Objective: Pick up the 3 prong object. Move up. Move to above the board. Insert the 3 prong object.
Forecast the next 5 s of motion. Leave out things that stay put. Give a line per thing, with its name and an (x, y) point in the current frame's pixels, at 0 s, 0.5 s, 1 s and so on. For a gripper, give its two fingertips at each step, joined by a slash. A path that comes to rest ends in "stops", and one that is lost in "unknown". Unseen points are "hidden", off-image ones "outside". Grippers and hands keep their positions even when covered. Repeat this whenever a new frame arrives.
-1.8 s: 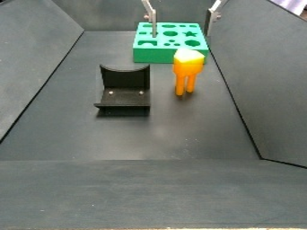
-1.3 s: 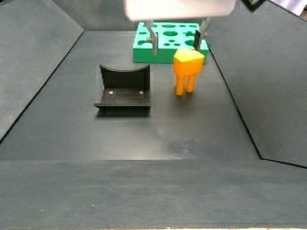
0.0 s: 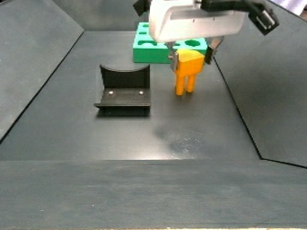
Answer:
orange three-prong object: (188, 70) (189, 69) (190, 68) (191, 67) (190, 52) (189, 34) hidden hidden hidden hidden hidden
gripper: (175, 68)/(205, 63) (184, 73)/(196, 70) (183, 72)/(196, 70) (183, 72)/(196, 70) (185, 58)/(198, 56) (180, 35)/(195, 33) (175, 4)/(192, 3) outside outside outside outside

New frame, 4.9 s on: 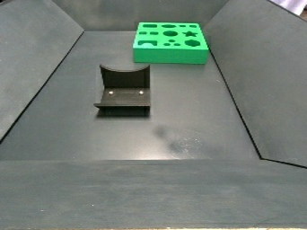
orange three-prong object: hidden hidden (173, 1) (171, 3) (171, 3) (172, 4) (173, 4) (169, 7) (166, 10) (167, 13) (168, 18)
gripper: outside outside outside outside outside outside outside (162, 2)/(176, 2) (158, 6)/(172, 6) (159, 11)/(173, 10) (159, 16)/(172, 16)

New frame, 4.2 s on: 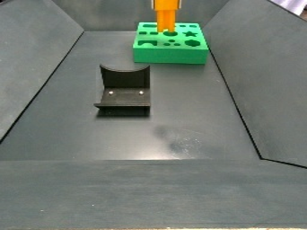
orange three-prong object: (166, 11) (167, 15) (168, 20) (170, 24) (173, 24) (174, 24) (175, 24) (174, 24) (172, 28) (173, 37) (174, 42)
gripper: (159, 8)/(172, 8) (159, 12)/(173, 12) (160, 19)/(173, 18) (162, 24)/(175, 24) (166, 24)/(179, 24) (167, 24)/(180, 24) (167, 24)/(180, 24) (167, 24)/(180, 23) (164, 28)/(177, 28) (164, 39)/(176, 38) (166, 43)/(178, 43)

